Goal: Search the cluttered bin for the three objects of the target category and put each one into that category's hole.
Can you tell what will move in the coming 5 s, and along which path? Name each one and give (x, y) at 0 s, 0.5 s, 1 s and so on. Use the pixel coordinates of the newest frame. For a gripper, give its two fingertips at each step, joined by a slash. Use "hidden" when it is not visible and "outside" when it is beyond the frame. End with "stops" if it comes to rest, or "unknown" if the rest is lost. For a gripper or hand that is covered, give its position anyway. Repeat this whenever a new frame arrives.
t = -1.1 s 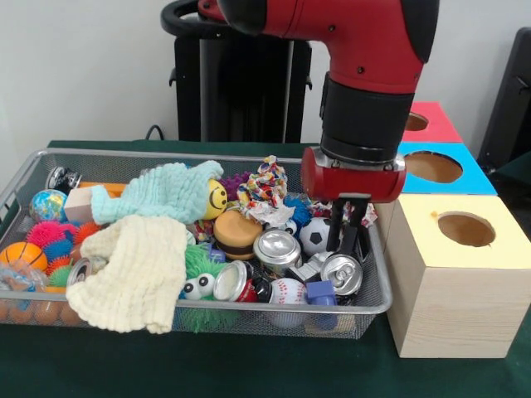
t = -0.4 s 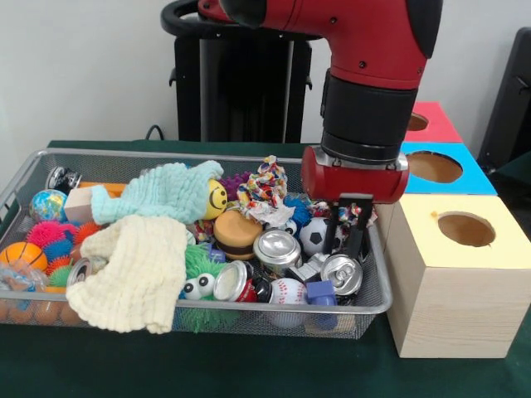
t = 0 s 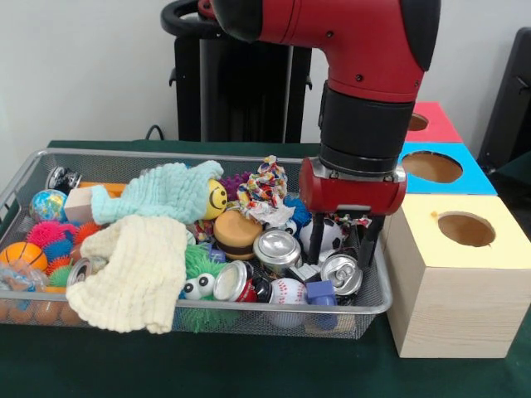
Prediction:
gripper: (350, 267)/(315, 266) (331, 274)/(296, 273) (326, 281)/(291, 280) (327, 290)/(292, 290) (330, 292)/(294, 291) (341, 292)/(307, 293) (351, 293)/(318, 293) (348, 297)/(315, 298) (342, 300)/(309, 301) (338, 309)/(306, 310) (335, 318)/(309, 319)

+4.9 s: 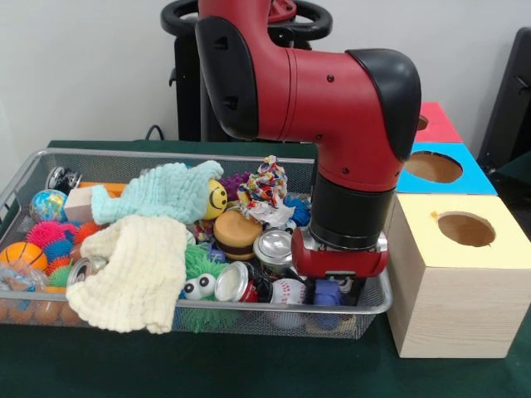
purple toy block: (327, 305) (328, 304) (330, 298) (332, 268) (333, 226) (269, 214) (190, 219) (165, 211) (171, 212) (210, 242) (246, 257)
gripper: (337, 317)/(307, 318) (329, 320)/(315, 320) (330, 315)/(316, 315) (336, 284)/(321, 283) (338, 242)/(321, 240) (276, 226)/(260, 224) (185, 234)/(170, 232) (160, 225)/(147, 223) (169, 211)/(154, 209) (183, 212)/(150, 208) (219, 215)/(186, 212)

